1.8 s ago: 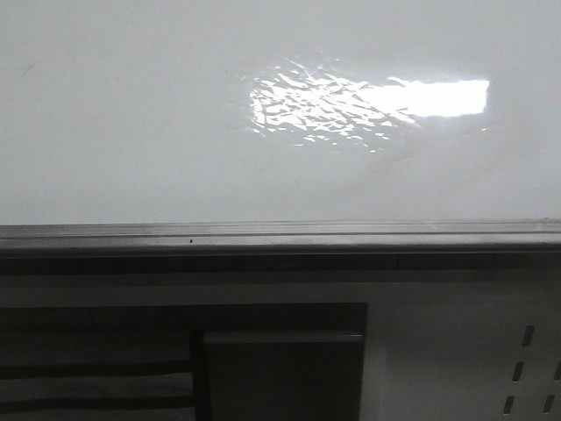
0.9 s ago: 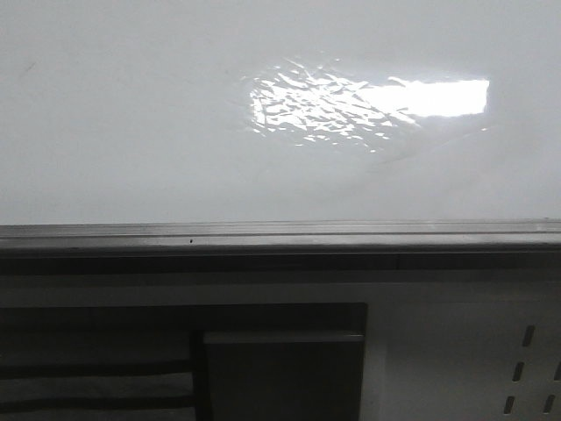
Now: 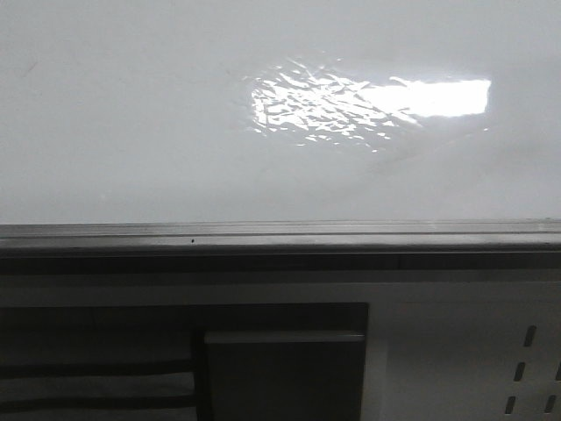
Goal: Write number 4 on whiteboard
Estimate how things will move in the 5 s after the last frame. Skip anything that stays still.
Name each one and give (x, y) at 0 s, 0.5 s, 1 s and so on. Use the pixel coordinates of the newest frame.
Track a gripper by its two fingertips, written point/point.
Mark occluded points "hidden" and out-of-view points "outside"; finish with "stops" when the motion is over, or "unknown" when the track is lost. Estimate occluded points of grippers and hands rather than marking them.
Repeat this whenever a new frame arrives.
robot's left gripper: outside outside outside outside outside outside outside outside outside outside (256, 9)/(256, 12)

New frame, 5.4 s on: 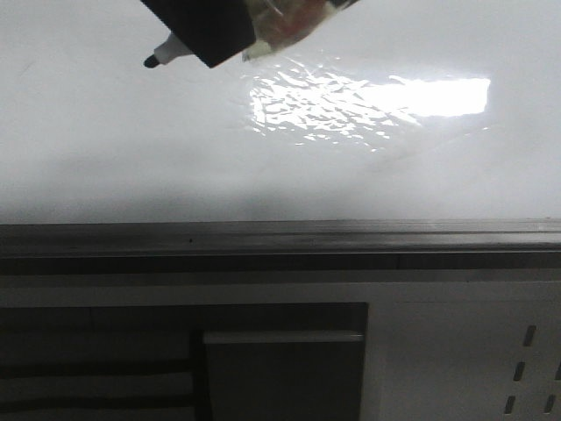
white marker wrapped in tape: (256, 19) (250, 20) (271, 22) (304, 26) (335, 29) (366, 31) (407, 68) (419, 113) (375, 128) (350, 34) (343, 30)
robot's left gripper: outside outside/(263, 1) outside/(260, 2) outside outside outside outside outside outside outside (344, 17)/(357, 34)
robot's right gripper: outside outside outside outside outside outside (362, 96)/(373, 97) (437, 36)/(447, 38) (401, 111)/(409, 111) outside outside

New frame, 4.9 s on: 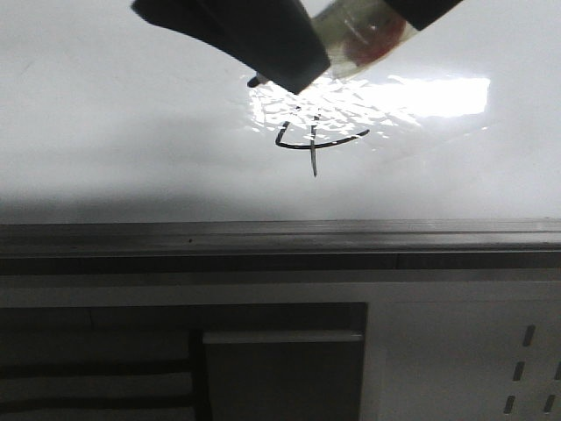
white marker wrapped in tape: (344, 31) (340, 28) (329, 32) (204, 28) (42, 15) hidden hidden hidden hidden hidden hidden
robot's left gripper: (334, 6)/(346, 24) (354, 10)/(365, 24) (357, 23)/(360, 28) (246, 24)/(250, 28) outside outside outside outside stops

